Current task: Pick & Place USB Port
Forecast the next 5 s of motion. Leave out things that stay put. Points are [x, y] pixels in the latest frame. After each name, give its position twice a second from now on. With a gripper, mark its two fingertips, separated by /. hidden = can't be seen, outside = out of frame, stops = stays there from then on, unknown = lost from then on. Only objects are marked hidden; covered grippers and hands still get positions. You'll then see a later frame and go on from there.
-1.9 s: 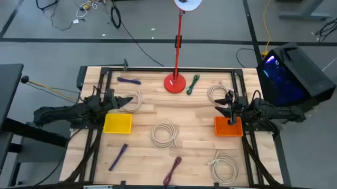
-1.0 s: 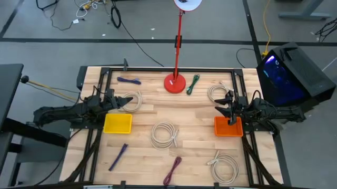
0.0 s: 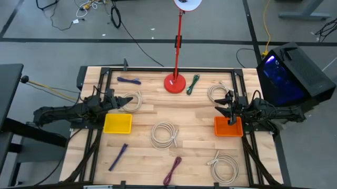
robot's left gripper: [133, 98]/[133, 98] [131, 92]/[131, 92] [131, 92]/[131, 92] [121, 82]/[121, 82] [112, 64]/[113, 65] [120, 67]/[120, 68] [125, 73]/[125, 76] [127, 81]/[127, 86] [130, 79]/[130, 84] [131, 79]/[131, 84] [131, 82]/[131, 87]
robot's right gripper: [215, 107]/[215, 101] [215, 107]/[215, 100] [218, 92]/[221, 87] [254, 92]/[250, 85] [254, 76]/[251, 69] [220, 68]/[221, 59] [202, 76]/[202, 68] [200, 77]/[200, 70] [199, 80]/[198, 72] stops

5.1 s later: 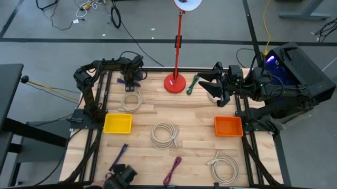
purple cable: [129, 83] [127, 84] [120, 69] [119, 78] [120, 96] [119, 110] [118, 121] [119, 122] stops
robot's left gripper: [131, 84]/[131, 87] [130, 84]/[130, 84] [124, 68]/[124, 68] [122, 71]/[122, 71] [119, 110]/[119, 110] [122, 120]/[122, 120] [123, 121]/[123, 121] [122, 119]/[123, 122] [125, 115]/[127, 119] [138, 92]/[142, 96] [144, 87]/[147, 91]
robot's right gripper: [199, 82]/[198, 74] [198, 81]/[198, 73] [194, 75]/[196, 68] [195, 68]/[197, 61] [195, 69]/[197, 62] [195, 69]/[197, 62] [194, 70]/[197, 63] [194, 70]/[197, 63] [194, 71]/[196, 64] [198, 79]/[202, 74] [188, 81]/[192, 79]

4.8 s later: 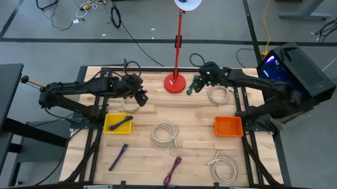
robot's right gripper: [194, 81]/[198, 77] [190, 81]/[195, 79] [196, 86]/[200, 86] [193, 87]/[197, 87] [191, 88]/[195, 88] [190, 89]/[194, 88] [187, 91]/[189, 91] [182, 92]/[182, 91] [180, 89]/[182, 87] [185, 86]/[188, 81] [197, 85]/[199, 78]

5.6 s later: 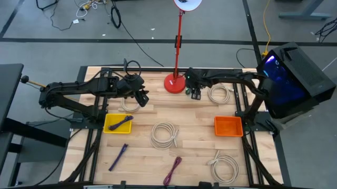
green cable: [193, 85] [193, 85] [193, 85] hidden hidden hidden [175, 79] [169, 80] [166, 83] stops
robot's left gripper: [145, 87]/[149, 91] [145, 87]/[149, 91] [145, 87]/[149, 91] [145, 88]/[148, 92] [145, 88]/[148, 92] [145, 87]/[148, 91] [145, 86]/[148, 90] [148, 85]/[151, 89] [160, 86]/[161, 92] [160, 83]/[162, 88] [164, 83]/[164, 89]
robot's right gripper: [193, 91]/[194, 84] [189, 95]/[190, 88] [188, 97]/[188, 91] [188, 97]/[188, 94] [192, 94]/[192, 94] [184, 84]/[184, 84] [180, 86]/[180, 86] [170, 77]/[170, 77] [171, 83]/[171, 83] [171, 87]/[171, 87] [171, 86]/[171, 86]

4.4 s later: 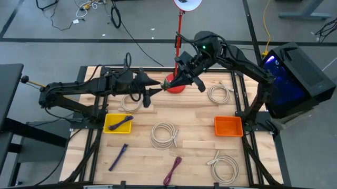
green cable: [166, 84] [166, 85] [165, 86] [163, 85] [161, 88] [148, 98] [128, 111] [120, 119] [117, 122] stops
robot's left gripper: [160, 83]/[162, 89] [164, 83]/[164, 89] [165, 85]/[165, 90] [165, 85]/[165, 85] [163, 87]/[163, 87] [145, 102]/[145, 102] [126, 113]/[126, 113] [121, 122]/[121, 122] [120, 121]/[120, 122] [119, 123]/[120, 125] [118, 115]/[121, 119]
robot's right gripper: [171, 87]/[171, 87] [171, 87]/[171, 87] [170, 85]/[170, 85] [169, 84]/[169, 84] [172, 76]/[170, 72] [179, 71]/[178, 66] [183, 65]/[183, 60] stops

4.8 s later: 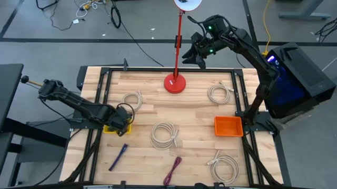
maroon cable: [172, 171] [172, 171] [172, 171] [172, 171] [172, 171] [172, 171] [171, 169] [168, 165] [170, 163] [171, 143] [169, 116]
robot's left gripper: [119, 121]/[121, 124] [127, 109]/[131, 113] [136, 109]/[139, 114] [138, 107]/[140, 113] [139, 107]/[141, 113] [140, 108]/[142, 113] [141, 108]/[142, 113] [141, 107]/[142, 112] [141, 107]/[142, 112] [141, 106]/[143, 112] [156, 105]/[157, 111]
robot's right gripper: [183, 63]/[183, 59] [178, 80]/[178, 76] [172, 119]/[170, 115] [171, 146]/[168, 141] [175, 164]/[174, 158] [177, 161]/[176, 157] [178, 163]/[175, 158] [179, 163]/[175, 156] [181, 159]/[181, 159] [180, 150]/[180, 149] [182, 109]/[182, 109]

